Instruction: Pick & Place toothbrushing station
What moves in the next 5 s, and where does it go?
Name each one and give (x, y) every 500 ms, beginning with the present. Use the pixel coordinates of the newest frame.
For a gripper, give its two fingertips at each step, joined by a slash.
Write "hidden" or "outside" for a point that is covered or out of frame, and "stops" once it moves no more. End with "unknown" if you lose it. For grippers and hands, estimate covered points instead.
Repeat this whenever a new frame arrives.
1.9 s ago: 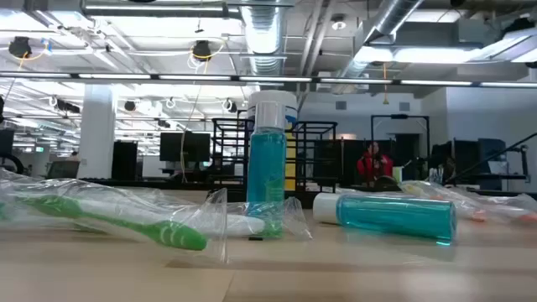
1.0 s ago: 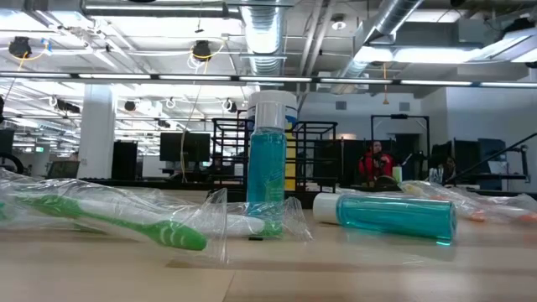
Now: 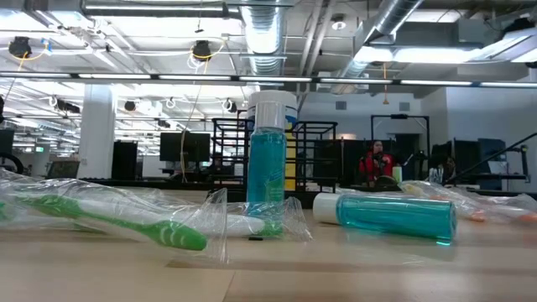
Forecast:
robot's right gripper: outside outside outside outside (389, 74)/(390, 76) (384, 148)/(387, 148) (366, 181)/(368, 181) (362, 182)/(364, 182) (356, 189)/(360, 189) (353, 191)/(358, 189) (349, 199)/(351, 198)

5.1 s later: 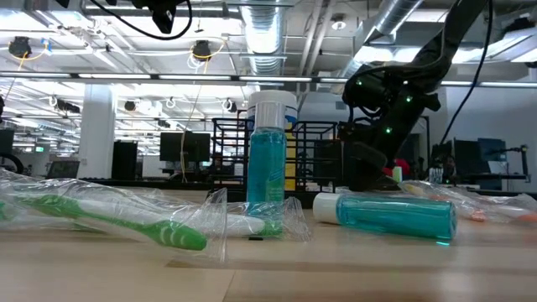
pink toothbrush in clear wrapper: (376, 195) (378, 178) (347, 93) (322, 35) (309, 18) (295, 21) (292, 22) (293, 22) (292, 29) (255, 52) (237, 69)
robot's left gripper: outside outside outside outside outside (270, 1)/outside (286, 3)/outside outside (286, 7)/(286, 6) (245, 30)/(245, 29) (238, 52)/(238, 51)
robot's right gripper: (350, 199)/(350, 199) (342, 171)/(342, 171) (313, 56)/(313, 56) outside outside outside outside outside outside outside outside/(274, 5)

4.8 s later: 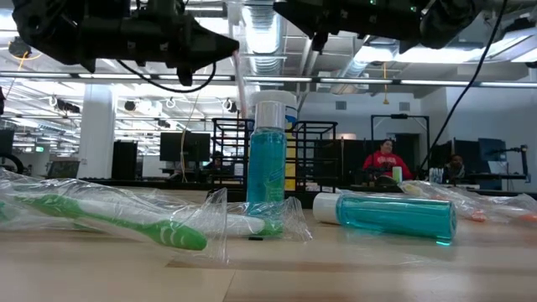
pink toothbrush in clear wrapper: (238, 68) (235, 71) (235, 90) (236, 111) (236, 123) (236, 125) (237, 128) stops
robot's left gripper: (238, 49)/(238, 48) (237, 54)/(237, 53) (237, 73)/(237, 72) (240, 104)/(240, 104) (240, 110)/(240, 108) (240, 111)/(241, 107) (239, 113)/(241, 106) (217, 102)/(217, 93) (144, 122)/(136, 107) (39, 151)/(28, 129) outside
robot's right gripper: outside/(274, 4) outside/(273, 7) outside/(273, 7) outside/(273, 8) outside/(273, 8) outside/(273, 8) outside/(273, 9) outside/(273, 11) (274, 4)/(272, 16) outside/(272, 11) outside/(272, 10)

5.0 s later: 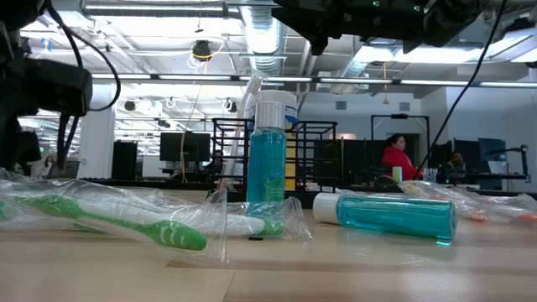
blue toothbrush in clear wrapper: (84, 200) (84, 200) (90, 157) (95, 115) (134, 67) (180, 17) (220, 4) (229, 4) (260, 3) (279, 9) (283, 13)
robot's left gripper: outside outside outside (27, 100)/(27, 100) (105, 28)/(105, 28) outside outside outside outside outside outside
robot's right gripper: outside/(272, 10) outside/(272, 10) outside/(272, 10) (274, 2)/(272, 12) outside/(270, 5) outside outside outside outside outside outside

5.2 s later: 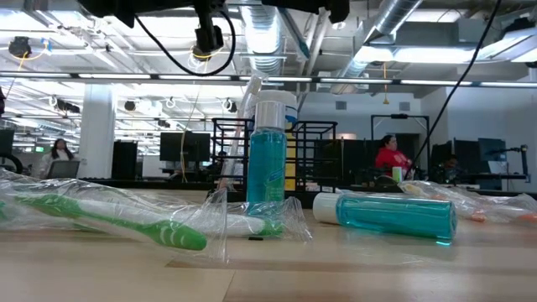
blue toothbrush in clear wrapper: (285, 13) (299, 8) (331, 5) (320, 21) (312, 52) (308, 79) (307, 102) (306, 114) (313, 124) (317, 126) (319, 130)
robot's left gripper: outside outside outside outside outside stops
robot's right gripper: outside outside outside (310, 3)/(310, 4) (300, 44)/(300, 44) (293, 74)/(293, 74) (291, 90)/(291, 91) (291, 102)/(291, 103) (291, 105)/(291, 108) (293, 93)/(293, 96) (320, 79)/(320, 82)

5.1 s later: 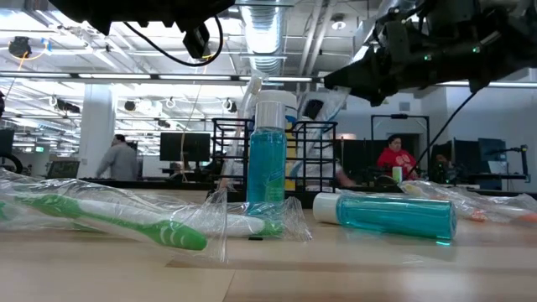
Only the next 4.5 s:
blue toothbrush in clear wrapper: (320, 131) (315, 135) (311, 139) (310, 140) (310, 140) (310, 140) (310, 140) (310, 139) (308, 130) (308, 118)
robot's right gripper: (323, 80)/(323, 84) (318, 55)/(318, 62) (311, 50)/(310, 58) (324, 63)/(321, 72) (351, 113)/(350, 118) (350, 119)/(352, 123) (345, 109)/(346, 116) (341, 106)/(341, 107) (339, 93)/(339, 93) (329, 59)/(329, 59)

